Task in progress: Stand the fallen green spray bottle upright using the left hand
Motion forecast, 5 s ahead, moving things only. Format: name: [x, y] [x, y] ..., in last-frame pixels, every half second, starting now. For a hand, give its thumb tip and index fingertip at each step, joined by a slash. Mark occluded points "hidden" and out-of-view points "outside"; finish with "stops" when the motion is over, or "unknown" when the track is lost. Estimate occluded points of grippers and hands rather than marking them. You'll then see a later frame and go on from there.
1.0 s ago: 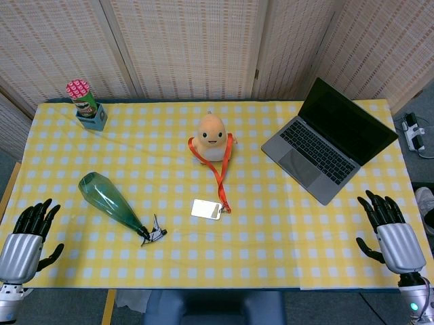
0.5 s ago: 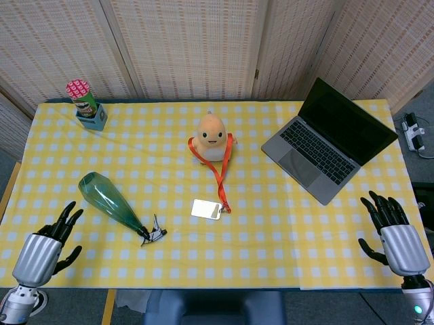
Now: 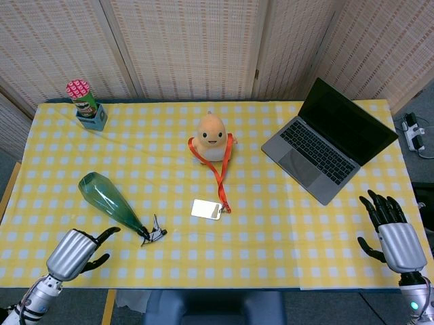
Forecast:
green spray bottle: [117, 205] [117, 205] [117, 205] [117, 204] [118, 197] [115, 194] [111, 192] [111, 187] [106, 186] [109, 193] [113, 196]
left robot hand: [108, 255]/[120, 229] [121, 242]/[135, 219] [126, 235]/[142, 212] [135, 229]/[150, 207] [142, 218]/[153, 197] [139, 213]/[146, 195] [135, 210]/[142, 193] [131, 200]/[132, 185] [107, 192]/[96, 171] [99, 194]/[86, 173] [104, 198]/[91, 176]
right robot hand: [359, 238]/[360, 196] [366, 234]/[369, 193] [363, 234]/[366, 193] [364, 234]/[367, 193] [367, 234]/[371, 193] [370, 235]/[374, 194] [371, 235]/[375, 193] [367, 237]/[368, 196] [360, 239]/[360, 199] stops

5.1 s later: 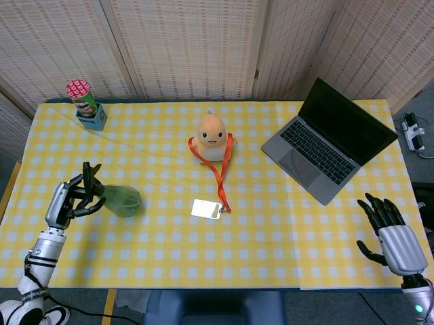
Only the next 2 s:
left robot hand: [105, 198]/[91, 176] [106, 198]/[92, 177] [102, 197]/[88, 174] [93, 201]/[81, 171] [70, 210]/[60, 181]

